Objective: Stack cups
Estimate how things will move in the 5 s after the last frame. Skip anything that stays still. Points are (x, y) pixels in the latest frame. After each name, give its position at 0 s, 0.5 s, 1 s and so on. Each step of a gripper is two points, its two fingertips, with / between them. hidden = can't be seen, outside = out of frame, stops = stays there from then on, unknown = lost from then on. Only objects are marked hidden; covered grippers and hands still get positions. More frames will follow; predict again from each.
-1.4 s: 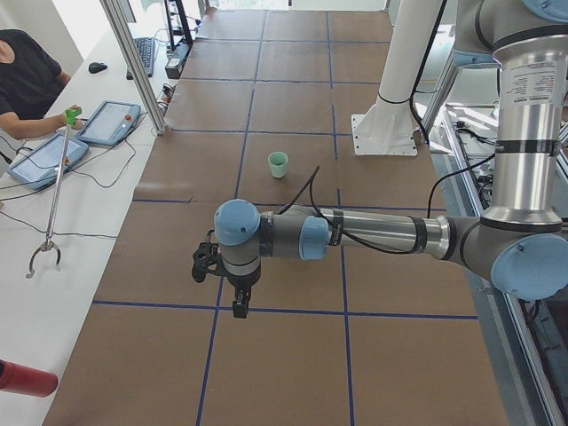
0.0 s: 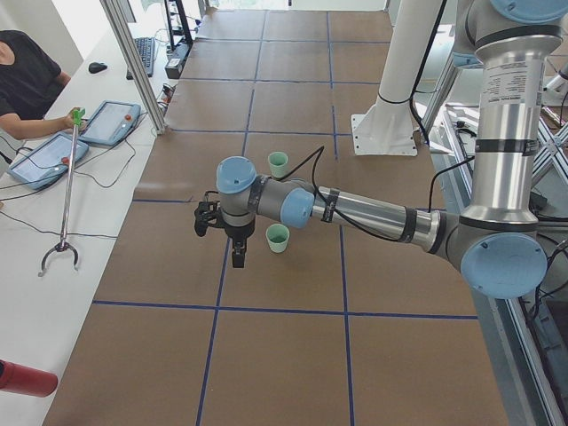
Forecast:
light green cup: (278, 238) (278, 238) (278, 237) (278, 230) (278, 223) (278, 213) (277, 178) (276, 151) (277, 148) (277, 150) (276, 153)
robot gripper: (238, 267)/(239, 261) (260, 266)/(260, 254) (281, 264)/(280, 247) (282, 252)/(280, 238) (283, 240)/(281, 228) (284, 225)/(281, 214) (282, 186)/(280, 176) (281, 156)/(280, 147) stops

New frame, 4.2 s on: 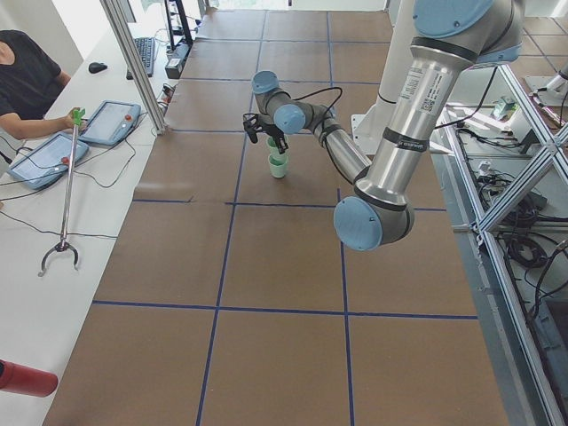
light green cup: (277, 147) (276, 151) (276, 155) (277, 161) stops
robot gripper: (283, 152)/(281, 144) (283, 154)/(281, 146) (282, 157)/(280, 148) (283, 159)/(280, 147) (258, 175)/(257, 164) (237, 206)/(238, 197) (236, 254)/(237, 243) (234, 301)/(237, 290) (236, 326)/(239, 317) (240, 324)/(243, 316) (240, 323)/(243, 315)

